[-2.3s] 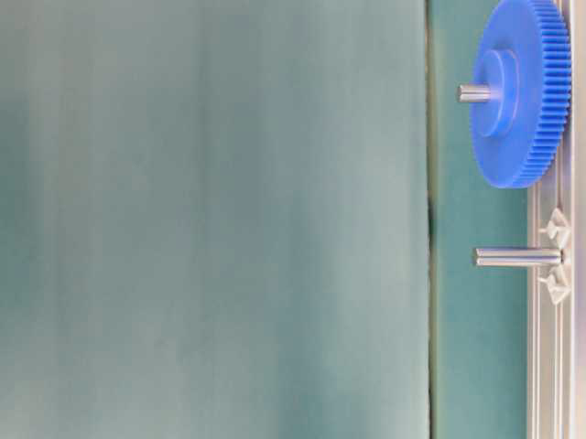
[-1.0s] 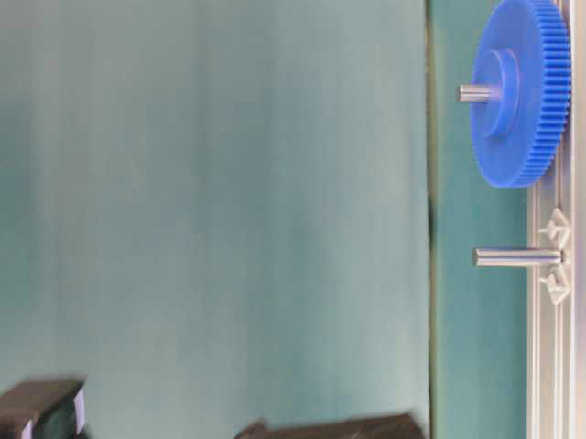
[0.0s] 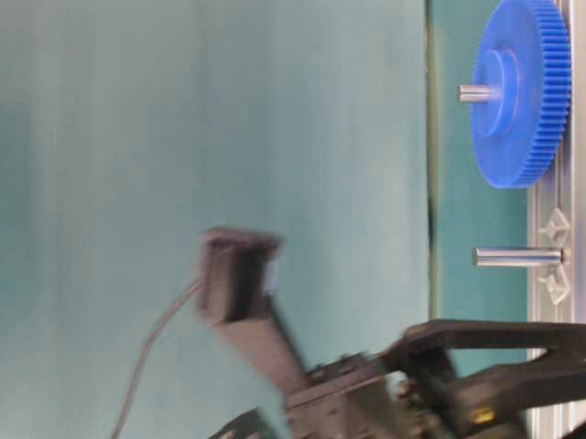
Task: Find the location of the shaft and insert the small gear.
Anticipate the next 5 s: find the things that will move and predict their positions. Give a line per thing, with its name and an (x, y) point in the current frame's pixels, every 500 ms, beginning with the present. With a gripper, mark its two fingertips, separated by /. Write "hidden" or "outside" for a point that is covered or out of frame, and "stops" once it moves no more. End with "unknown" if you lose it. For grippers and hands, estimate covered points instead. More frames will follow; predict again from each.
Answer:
small blue gear: hidden hidden hidden hidden hidden hidden (584, 334) (440, 280) (462, 259) (477, 246) (472, 246)
robot's left gripper: (566, 286)/outside outside outside outside outside outside (563, 274)/outside (357, 238)/(377, 243) (399, 221)/(428, 220) (416, 242)/(447, 243) (426, 267)/(460, 273)

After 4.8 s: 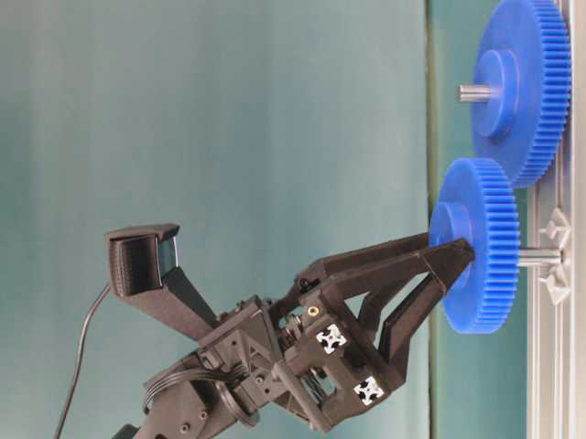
small blue gear: (476, 245) (468, 253) (469, 270) (479, 269) (476, 264) (476, 243) (478, 239) (472, 254) (472, 256) (477, 257) (491, 257)
robot's left gripper: (427, 260)/(461, 267) (429, 275)/(461, 280) (429, 298)/(462, 309) (446, 258)/(484, 268) (410, 235)/(442, 242) (431, 253)/(467, 267) (441, 265)/(478, 279) (437, 285)/(473, 302) (439, 292)/(475, 309) (432, 282)/(467, 297) (433, 284)/(471, 296)

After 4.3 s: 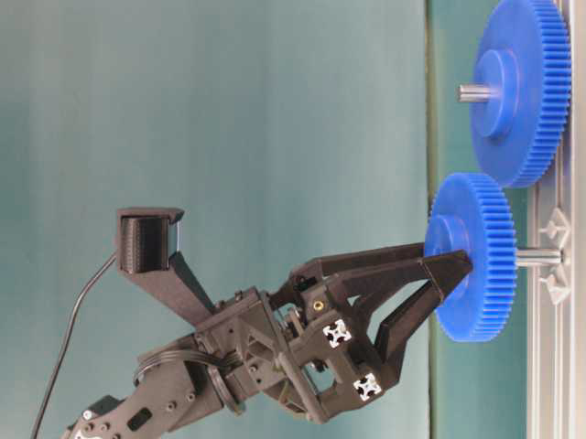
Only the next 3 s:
small blue gear: (472, 257) (486, 257) (500, 257) (514, 257) (515, 257) (521, 258) (537, 257)
robot's left gripper: (436, 287)/(471, 303) (434, 284)/(467, 297) (437, 288)/(478, 292) (363, 276)/(388, 279) (401, 291)/(418, 295) (474, 279)/(477, 279) (323, 214)/(323, 214)

